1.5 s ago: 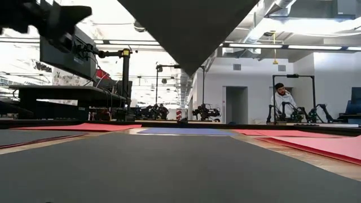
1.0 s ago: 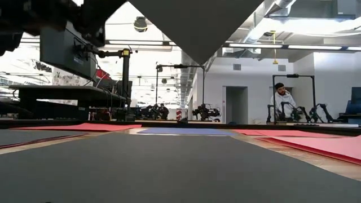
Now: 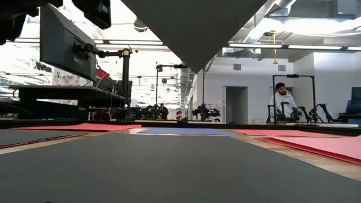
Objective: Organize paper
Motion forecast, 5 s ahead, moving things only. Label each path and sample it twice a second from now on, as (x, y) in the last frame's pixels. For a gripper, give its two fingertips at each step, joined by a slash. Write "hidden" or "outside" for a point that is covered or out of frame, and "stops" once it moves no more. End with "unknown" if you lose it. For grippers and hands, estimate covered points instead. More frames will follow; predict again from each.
dark gray paper sheet: (194, 6) (173, 14) (151, 23) (130, 31) (146, 39) (164, 62) (158, 96) (168, 106) (172, 113) (172, 119) (172, 124)
robot's left gripper: outside outside outside outside outside outside outside (106, 28)/(106, 28) (106, 62)/(106, 62) (104, 66)/(104, 66) (101, 65)/(101, 65)
robot's right gripper: outside outside outside outside outside outside outside (221, 6)/(221, 6) (229, 43)/(229, 43) (219, 66)/(219, 66) (219, 58)/(219, 58)

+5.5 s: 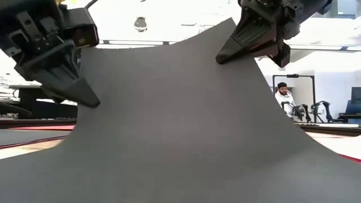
dark gray paper sheet: (178, 129) (175, 130) (176, 130) (176, 129) (176, 129) (181, 133) (195, 138) (189, 147) (189, 147) (192, 147) (196, 148)
robot's left gripper: (97, 104)/(97, 104) (109, 83)/(109, 83) (105, 90)/(105, 90) (104, 92)/(104, 92) (101, 93)/(101, 93) (96, 98)/(92, 90) (81, 84)/(76, 73) (61, 133)/(52, 131) (64, 140)/(55, 140) (71, 136)/(64, 136) (89, 127)/(85, 126)
robot's right gripper: (220, 60)/(220, 60) (225, 64)/(225, 64) (226, 67)/(226, 67) (224, 68)/(224, 68) (224, 68)/(224, 68) (224, 68)/(224, 68) (226, 72)/(226, 72) (214, 96)/(214, 96) (212, 97)/(212, 97) (211, 95)/(211, 95) (208, 93)/(214, 97)

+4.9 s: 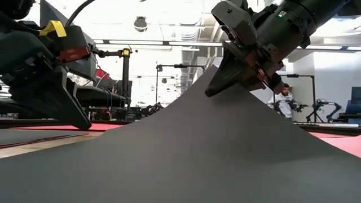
dark gray paper sheet: (195, 148) (199, 149) (198, 151) (195, 151) (190, 153) (184, 156) (180, 158) (180, 158) (181, 158) (183, 156) (181, 151)
robot's left gripper: (89, 127)/(85, 126) (88, 128)/(84, 127) (85, 129)/(81, 129) (86, 129)/(81, 129) (86, 129)/(81, 129) (62, 138)/(50, 137) (57, 131)/(40, 126) (37, 142)/(15, 139) (54, 134)/(37, 132) (53, 166)/(31, 172) (43, 166)/(20, 173)
robot's right gripper: (209, 93)/(213, 96) (200, 82)/(212, 93) (206, 82)/(217, 90) (209, 85)/(220, 92) (230, 84)/(239, 89) (315, 90)/(304, 92) (303, 111)/(303, 111) (310, 123)/(310, 123) (316, 130)/(316, 130) (318, 168)/(318, 168) (309, 150)/(309, 150)

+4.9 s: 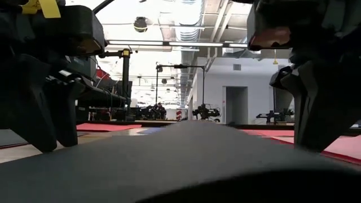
dark gray paper sheet: (182, 149) (178, 159) stops
robot's left gripper: (48, 168)/(25, 175) (42, 153)/(19, 157) (39, 147)/(17, 150) (76, 129)/(64, 134) (97, 137)/(89, 140) (105, 138)/(98, 141) (113, 137)/(108, 139) (109, 138)/(104, 140) (104, 138)/(100, 141) (107, 126)/(103, 128) (115, 122)/(111, 125)
robot's right gripper: (311, 154)/(311, 154) (312, 149)/(312, 149) (316, 151)/(316, 151) (293, 150)/(293, 150) (281, 151)/(281, 151) (259, 148)/(259, 148) (251, 145)/(251, 145) (255, 145)/(255, 145) (258, 146)/(258, 146) (261, 140)/(261, 140) (265, 132)/(265, 132)

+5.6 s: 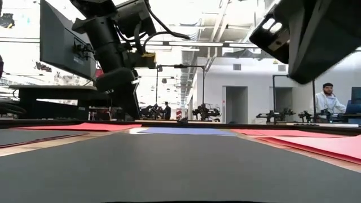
robot's left gripper: (139, 116)/(138, 119) (137, 118)/(137, 119) (137, 120)/(137, 120) (132, 129)/(132, 129) (128, 138)/(128, 138) (120, 143)/(120, 143) (118, 144)/(118, 144) (120, 141)/(120, 141) (125, 127)/(125, 127) (127, 100)/(127, 100) (113, 102)/(111, 105)
robot's right gripper: (310, 74)/(310, 74) (342, 98)/(342, 98) outside outside outside outside (355, 202)/(355, 202) outside outside outside (228, 78)/(228, 78)

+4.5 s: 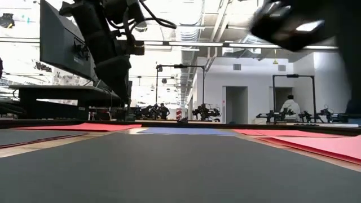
robot's left gripper: (127, 100)/(127, 100) (113, 102)/(111, 105) (109, 113)/(106, 115) (104, 118)/(100, 123) (102, 128)/(95, 135) (103, 119)/(98, 126) (104, 117)/(100, 124) (106, 119)/(104, 125) (102, 120)/(101, 126) (105, 123)/(104, 127) (110, 120)/(110, 120)
robot's right gripper: outside (228, 78)/(228, 78) (225, 54)/(225, 54) (216, 54)/(216, 54) stops

